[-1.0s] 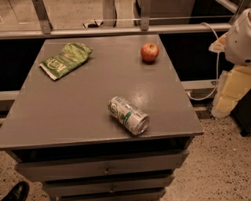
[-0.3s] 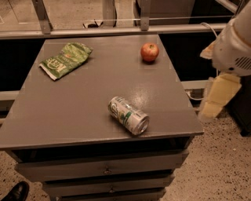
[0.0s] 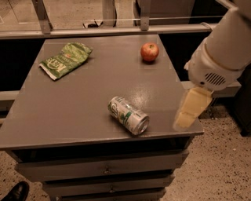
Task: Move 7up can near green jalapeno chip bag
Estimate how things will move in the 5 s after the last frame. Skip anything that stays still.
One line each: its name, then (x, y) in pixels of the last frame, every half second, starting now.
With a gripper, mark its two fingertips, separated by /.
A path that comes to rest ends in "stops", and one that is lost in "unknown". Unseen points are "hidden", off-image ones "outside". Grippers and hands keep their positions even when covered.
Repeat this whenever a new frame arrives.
7up can: (129, 115) (129, 115) (129, 115) (129, 114) (130, 108) (140, 91) (141, 83) (129, 76) (107, 65) (97, 64) (88, 64)
robot gripper with yellow fingers: (180, 128)/(186, 67) (149, 135)/(165, 78) (126, 141)/(147, 88) (122, 132)/(140, 93) (126, 117)/(136, 102) (137, 99)/(145, 85) (137, 91)/(146, 77) (126, 85)/(133, 70) (104, 73)/(112, 59) (94, 72)/(102, 59) (84, 70)/(92, 58)

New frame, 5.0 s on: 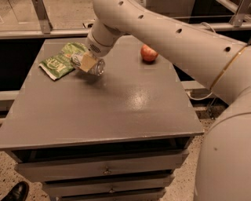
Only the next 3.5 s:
7up can: (88, 64) (87, 63) (89, 64) (91, 65) stops
robot gripper with yellow fingers: (84, 70)/(92, 58) (83, 69)/(91, 58) (85, 70)/(93, 58) (84, 72)/(94, 57) (80, 77)/(96, 50) (94, 75)/(111, 45) (107, 73)/(126, 39) (116, 71)/(136, 35)

